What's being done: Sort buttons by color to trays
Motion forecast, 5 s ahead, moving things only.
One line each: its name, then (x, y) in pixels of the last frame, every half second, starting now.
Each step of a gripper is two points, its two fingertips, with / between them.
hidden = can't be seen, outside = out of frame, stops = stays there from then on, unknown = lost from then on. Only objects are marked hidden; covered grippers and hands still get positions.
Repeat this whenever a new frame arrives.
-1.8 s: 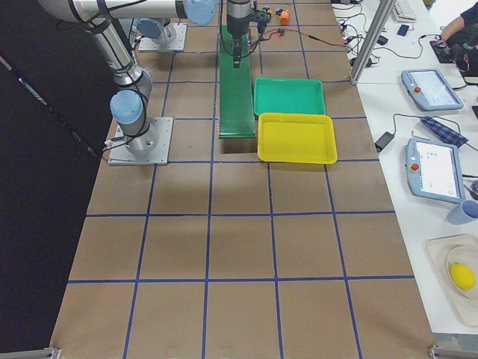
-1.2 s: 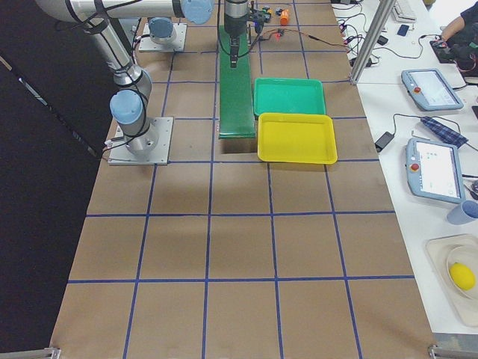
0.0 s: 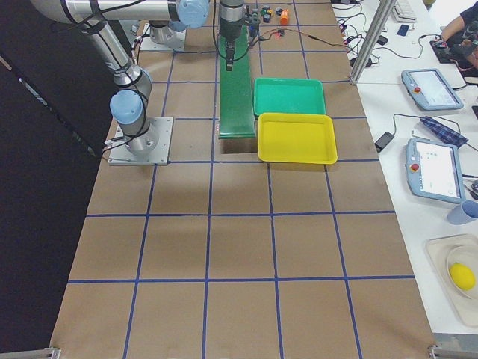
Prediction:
plain orange cylinder: hidden hidden (247, 2) hidden hidden hidden hidden (235, 40) (235, 42) stops
robot's left gripper: (240, 4)/(233, 7) (238, 8)/(233, 11) (246, 3)/(241, 5) (250, 16)/(244, 17) (242, 30)/(239, 30) (243, 32)/(231, 33) (247, 27)/(231, 29) (259, 6)/(244, 7) (284, 2)/(269, 3) (294, 10)/(279, 10) (294, 17)/(280, 17)

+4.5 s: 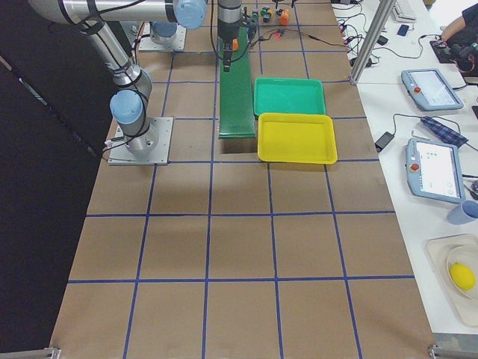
plain orange cylinder: (234, 44) (234, 46) (234, 47) (234, 49) (234, 51) (234, 52) (234, 55) (234, 57) (234, 60) (234, 62) (235, 64)
orange cylinder with white print: (284, 17) (284, 17) (284, 17) (279, 18) (260, 23) (242, 27) hidden (235, 39) stops
robot's left gripper: (294, 11)/(280, 11) (294, 18)/(280, 18) (291, 21)/(283, 22) (286, 16)/(278, 16) (265, 17)/(257, 17) (247, 25)/(239, 26) (242, 29)/(232, 31) (259, 11)/(246, 16) outside/(266, 3) outside/(276, 7) (284, 5)/(283, 13)

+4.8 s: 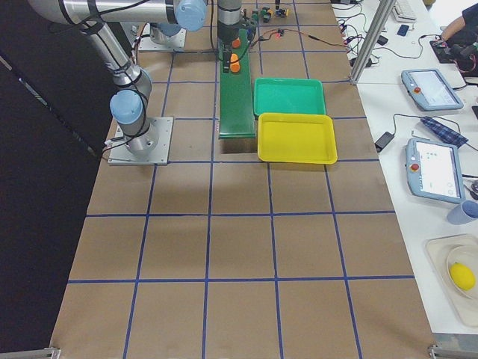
plain orange cylinder: (235, 64) (235, 66) (235, 68) (235, 70) (235, 73) (235, 75) (235, 78) (235, 80) (235, 83) (235, 86) (235, 88)
orange cylinder with white print: (235, 42) (235, 43) (235, 45) (235, 46) (235, 48) (235, 50) (235, 52) (235, 54) (235, 56) (235, 59) (235, 61)
yellow push button: (282, 12) (278, 10) (275, 9) (271, 8) (258, 5) (246, 3) (242, 17) (238, 31) (235, 41) (235, 43) (235, 45)
robot's left gripper: (282, 3)/(281, 11) (283, 10)/(282, 17) (282, 13)/(281, 16) (272, 9)/(273, 12) (241, 18)/(242, 21) (232, 28)/(232, 32) (245, 13)/(245, 21) (267, 2)/(264, 10) (275, 8)/(271, 16) (277, 9)/(271, 17) (275, 12)/(269, 19)

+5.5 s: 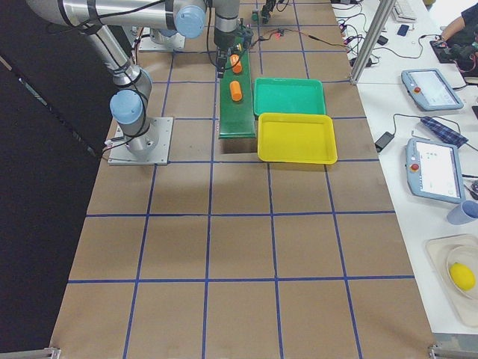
plain orange cylinder: (236, 91) (236, 94) (236, 96) (236, 99) (236, 101) (236, 104) (236, 107) (237, 110) (237, 113) (237, 117) (237, 120)
orange cylinder with white print: (236, 64) (236, 66) (236, 68) (236, 71) (236, 73) (237, 76) (237, 78) (237, 81) (237, 84) (237, 87) (237, 89)
yellow push button: (235, 48) (235, 50) (235, 52) (235, 54) (235, 57) (235, 59) (235, 63) (235, 66) (235, 69) (235, 71) (235, 73)
robot's left gripper: (273, 16)/(268, 22) (268, 11)/(264, 16) (248, 11)/(248, 16) (238, 22)/(239, 28) (239, 27)/(239, 33) (241, 26)/(242, 33) (255, 11)/(255, 18) outside/(265, 4) (266, 4)/(264, 10) (262, 11)/(260, 16) (261, 10)/(259, 16)
robot's right gripper: (223, 63)/(220, 77) (223, 64)/(220, 78) (225, 65)/(222, 79) (233, 67)/(229, 81) (235, 68)/(231, 82) (238, 62)/(235, 77) (241, 58)/(240, 74) (241, 61)/(240, 76) (241, 61)/(241, 75) (247, 58)/(248, 72) (245, 55)/(243, 69)

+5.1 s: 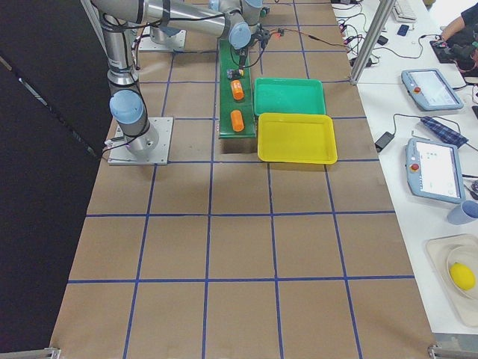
plain orange cylinder: (237, 120) (237, 124) (237, 127) (238, 135) (248, 164) (242, 170) (234, 180) (230, 185) (227, 188) stops
orange cylinder with white print: (237, 90) (237, 92) (237, 95) (238, 98) (238, 101) (238, 103) (238, 107) (238, 111) (238, 114) (238, 117) (239, 120)
yellow push button: (235, 73) (235, 75) (235, 78) (235, 79) (243, 76) (267, 81) (293, 132) (293, 138) stops
yellow push button: hidden hidden hidden hidden hidden (238, 56) (238, 58) (239, 61) (239, 65) (239, 69) (240, 72)
robot's left gripper: (261, 10)/(259, 16) (259, 9)/(257, 15) (257, 13)/(256, 18) (257, 9)/(256, 14) (246, 9)/(247, 14) (236, 27)/(237, 34) (240, 23)/(241, 32) (258, 3)/(257, 10) outside/(270, 5) (280, 4)/(271, 10) (275, 9)/(267, 14)
robot's right gripper: (244, 56)/(242, 69) (240, 63)/(238, 75) (238, 72)/(236, 82) (235, 79)/(234, 84) (244, 74)/(243, 78) (280, 96)/(279, 101) (294, 136)/(293, 141) (292, 130)/(291, 143) (284, 109)/(282, 124) (266, 75)/(259, 89) (260, 68)/(249, 80)

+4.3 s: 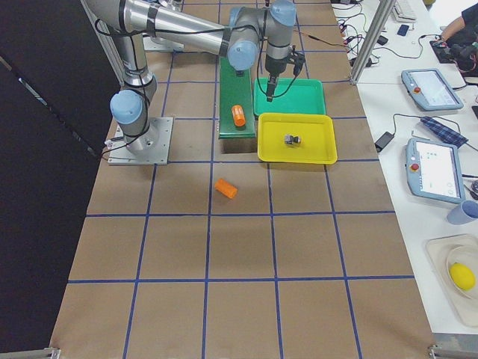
orange cylinder with white print: (238, 116) (239, 119) (239, 122) (239, 125) (239, 128) (240, 144) (245, 159) (249, 167) stops
yellow push button: (239, 68) (239, 71) (240, 73) (240, 76) (240, 79) (240, 82) (239, 83) (241, 83) (251, 86) (275, 104) (291, 118)
green push button: hidden hidden hidden hidden (259, 5) hidden hidden hidden hidden hidden (235, 40)
robot's left gripper: (279, 3)/(270, 8) (278, 7)/(269, 12) (273, 9)/(265, 14) (271, 10)/(264, 15) (266, 8)/(262, 12) (257, 7)/(257, 13) (238, 23)/(240, 30) (234, 31)/(236, 39) (242, 23)/(244, 32) outside outside
robot's right gripper: (274, 87)/(269, 102) (261, 72)/(252, 84) (260, 67)/(245, 76) (260, 71)/(244, 79) (255, 76)/(238, 82) (249, 80)/(233, 85) (247, 85)/(231, 89) (243, 88)/(235, 90) (263, 84)/(256, 88) (285, 111)/(279, 117) (296, 117)/(291, 124)

